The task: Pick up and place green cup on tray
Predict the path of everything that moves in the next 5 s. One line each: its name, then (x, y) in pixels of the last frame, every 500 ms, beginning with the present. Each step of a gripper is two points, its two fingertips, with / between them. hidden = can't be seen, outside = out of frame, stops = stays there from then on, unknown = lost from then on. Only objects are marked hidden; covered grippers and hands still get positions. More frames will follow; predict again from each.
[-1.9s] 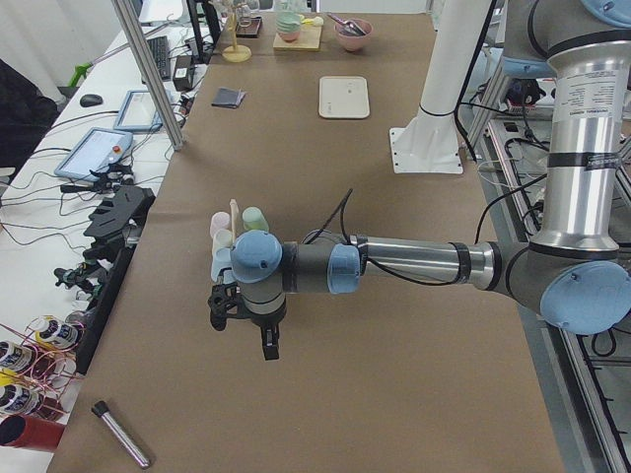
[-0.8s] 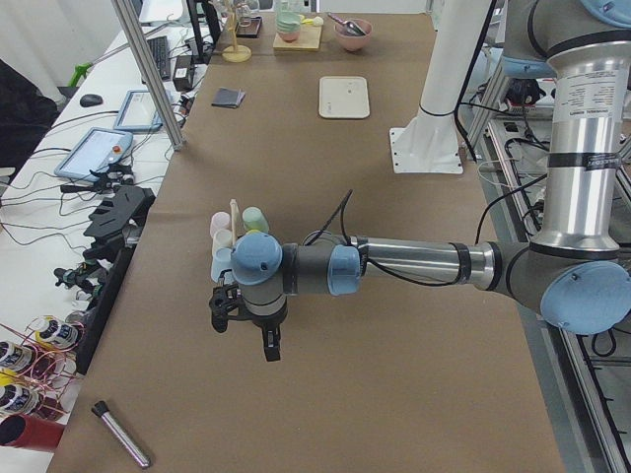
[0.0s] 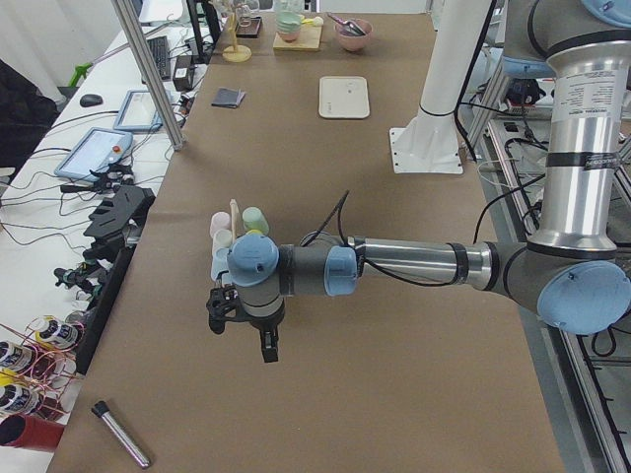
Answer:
cream tray: (344, 97) (344, 97) (344, 97) (344, 97) (344, 97) (344, 97) (344, 97) (344, 98) (345, 99) (345, 99) (333, 109)
robot's left gripper: (273, 354)/(271, 317) (270, 349)/(269, 313) (267, 331)/(267, 295) (263, 254)/(272, 224) (264, 196)/(281, 176) (256, 177)/(284, 177) (261, 170)/(286, 184) (253, 185)/(270, 207) (254, 196)/(265, 218) (257, 208)/(267, 228) (256, 214)/(265, 234)
robot's right gripper: (307, 9)/(306, 0) (306, 14)/(307, 9) (308, 38)/(311, 34) (321, 65)/(324, 59) (328, 79)/(329, 72) (331, 82)/(331, 79) (333, 80)/(333, 79) (332, 81)/(332, 79) (333, 81)/(332, 80) (332, 81)/(332, 81) (323, 87)/(323, 87)

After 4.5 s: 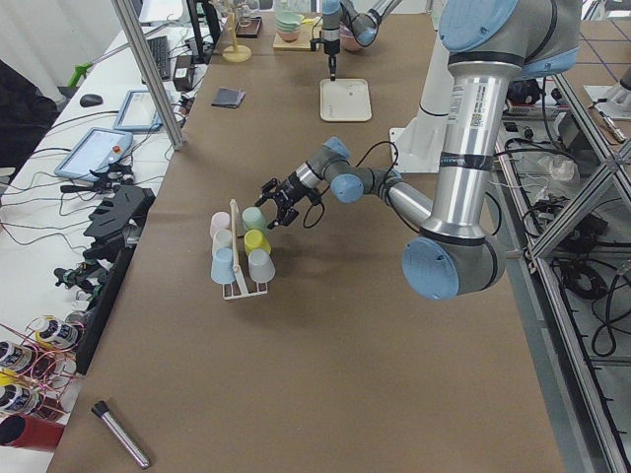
green cup: (255, 221) (255, 221) (255, 221) (255, 221) (255, 221) (255, 221) (254, 218) (252, 214) (250, 209) (251, 207) (255, 206)
cream tray: (345, 100) (332, 109) (320, 119) (310, 128) (307, 134) (305, 140) (304, 143) stops
robot's left gripper: (257, 208)/(267, 228) (256, 215)/(265, 234) (254, 213)/(263, 232) (253, 209)/(261, 228) (251, 211)/(258, 229) (248, 214)/(256, 233) (247, 215)/(254, 232) (245, 212)/(250, 227) (243, 206)/(248, 221) (244, 201)/(248, 216) (251, 202)/(254, 217)
robot's right gripper: (332, 81)/(332, 81) (323, 87)/(323, 87) (309, 96)/(309, 96) (295, 106)/(295, 105) (287, 110)/(287, 109) (288, 115)/(288, 115) (293, 120)/(293, 120) (293, 121)/(293, 120) (291, 120)/(291, 119) (277, 103)/(279, 96) (266, 53)/(267, 44)

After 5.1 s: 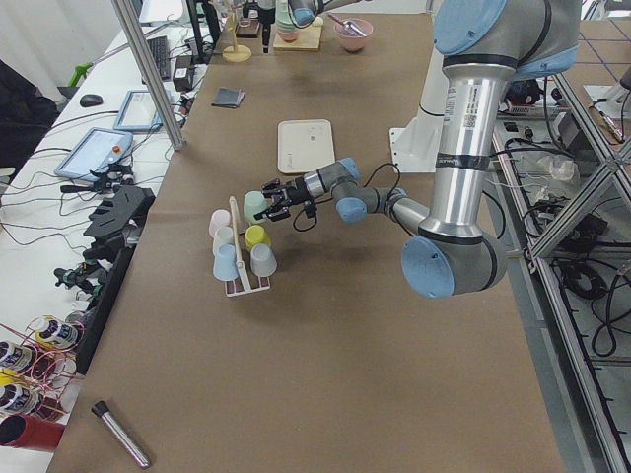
green cup: (255, 206) (262, 198) (269, 189) (274, 178) (276, 160) (282, 153) (289, 145) (293, 139) (297, 133) stops
robot's left gripper: (253, 202)/(256, 217) (264, 198)/(266, 214) (269, 188)/(272, 205) (271, 170)/(272, 188) (271, 145)/(272, 166) (273, 135)/(280, 154) (281, 137)/(294, 146) (283, 127)/(298, 128) (289, 126)/(304, 123) (295, 128)/(311, 124) (298, 133)/(313, 129)
robot's right gripper: (266, 45)/(267, 36) (290, 5)/outside (301, 2)/outside stops

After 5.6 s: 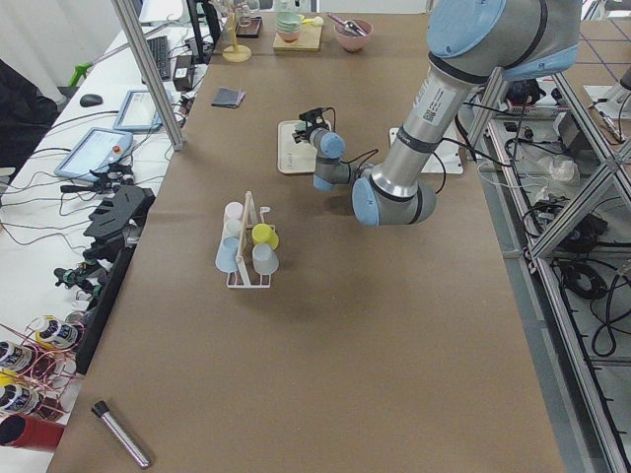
robot's left gripper: (297, 131)/(311, 126) (295, 133)/(310, 127) (295, 133)/(310, 128) (295, 133)/(310, 128) (293, 130)/(308, 125) (291, 131)/(310, 124) (292, 125)/(311, 118) (278, 98)/(298, 91) (250, 82)/(270, 76) (204, 118)/(223, 112) (188, 192)/(201, 169)

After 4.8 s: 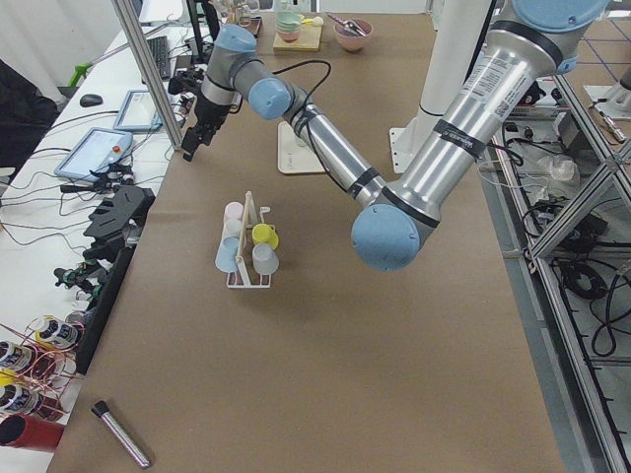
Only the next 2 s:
robot's left gripper: (188, 159)/(205, 145) (196, 243)/(202, 214) (240, 325)/(242, 292) (256, 349)/(258, 314) (256, 347)/(258, 312)

